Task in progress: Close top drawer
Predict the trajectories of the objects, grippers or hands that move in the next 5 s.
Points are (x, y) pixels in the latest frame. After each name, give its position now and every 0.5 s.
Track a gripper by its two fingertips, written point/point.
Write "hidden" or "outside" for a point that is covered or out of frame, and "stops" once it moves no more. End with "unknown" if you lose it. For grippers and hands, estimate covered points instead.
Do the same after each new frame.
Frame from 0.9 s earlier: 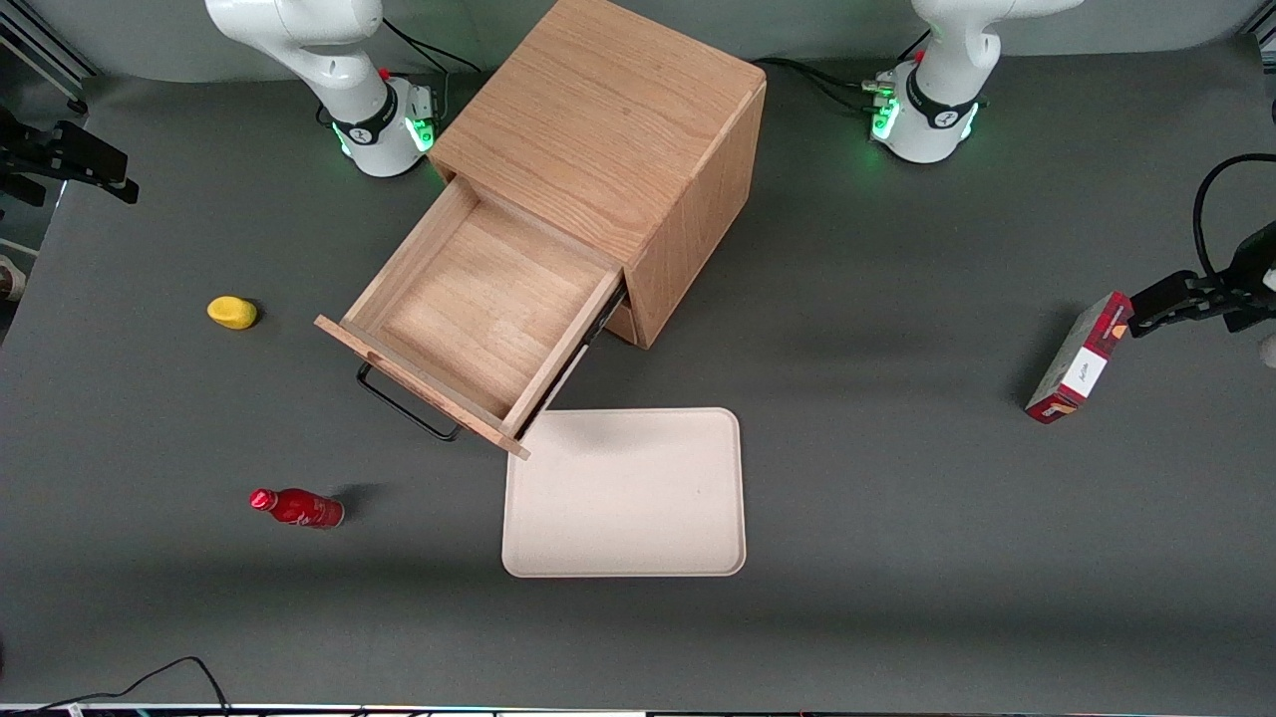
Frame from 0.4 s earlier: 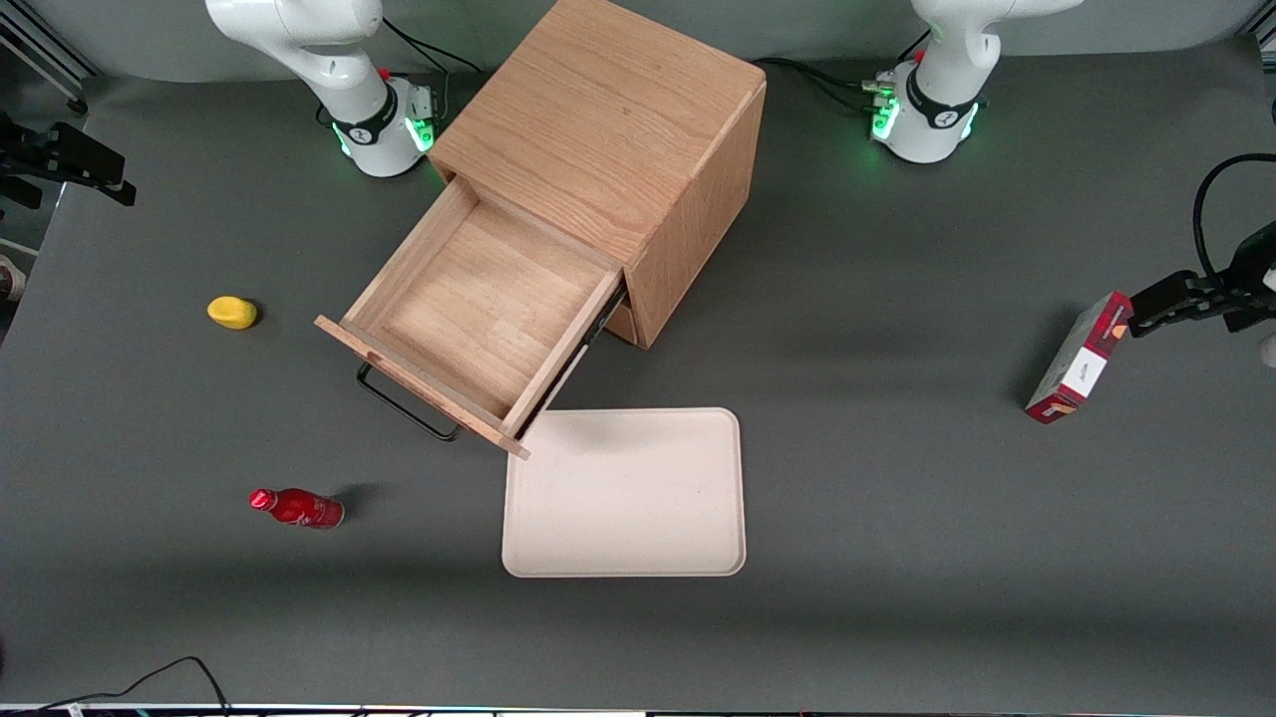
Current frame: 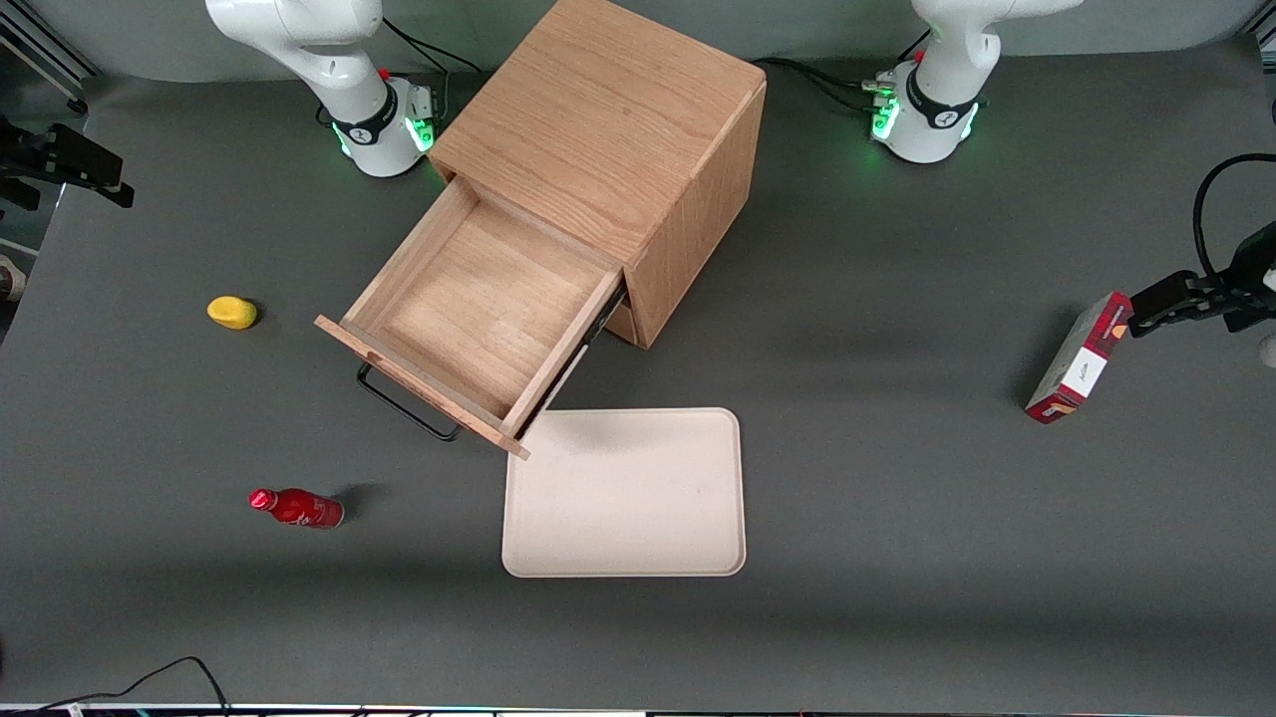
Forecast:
gripper: (43, 204)/(130, 201) (64, 226)/(151, 217) (189, 297)/(273, 273) (230, 305)/(307, 274) (247, 349)/(305, 283) (244, 380)/(298, 310) (298, 429)/(341, 367) (338, 450)/(375, 395) (359, 452)/(396, 402) (370, 449)/(408, 403) (385, 444)/(423, 401)

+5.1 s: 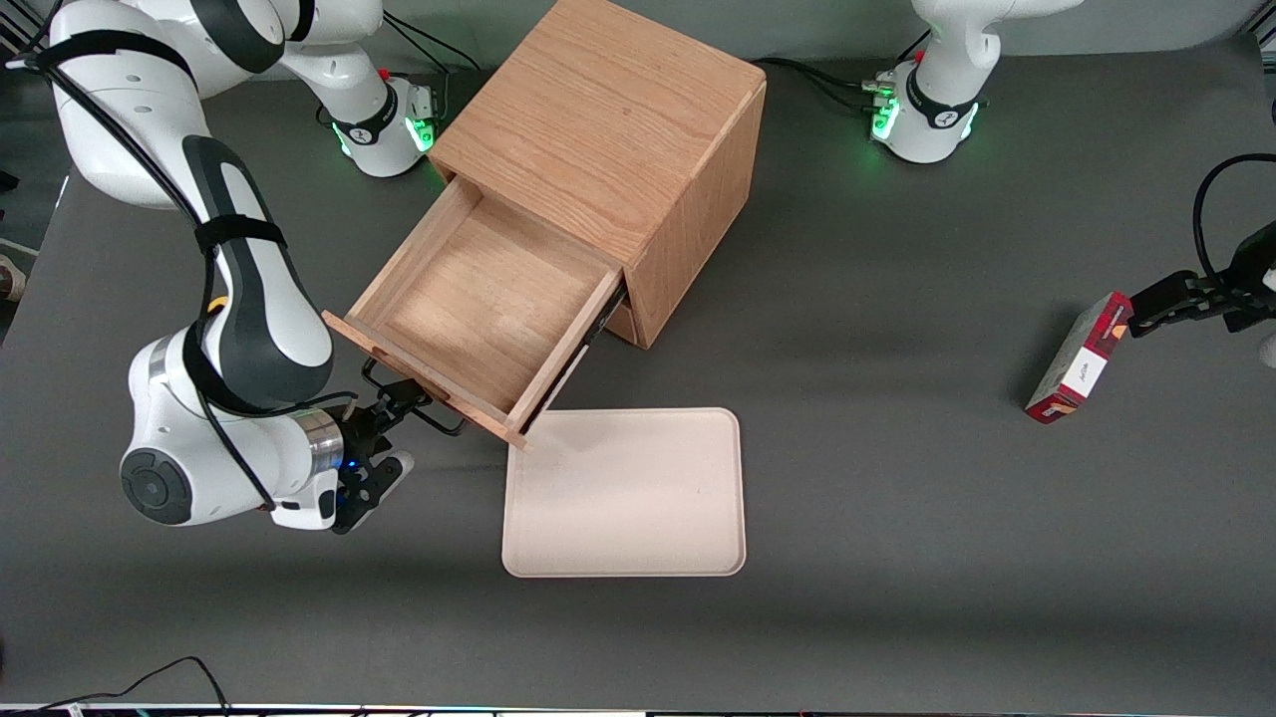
wooden top drawer: (484, 303) (497, 284) (513, 265) (528, 245) (544, 225) (561, 203) (572, 189) stops
gripper: (389, 440)/(427, 398) (401, 418)/(439, 377) (413, 385)/(452, 346) (423, 354)/(463, 318) (434, 325)/(475, 290) (452, 296)/(492, 261) (460, 272)/(500, 237) (464, 262)/(504, 227) (462, 267)/(504, 231) (382, 263)/(444, 230) (150, 185)/(241, 185)

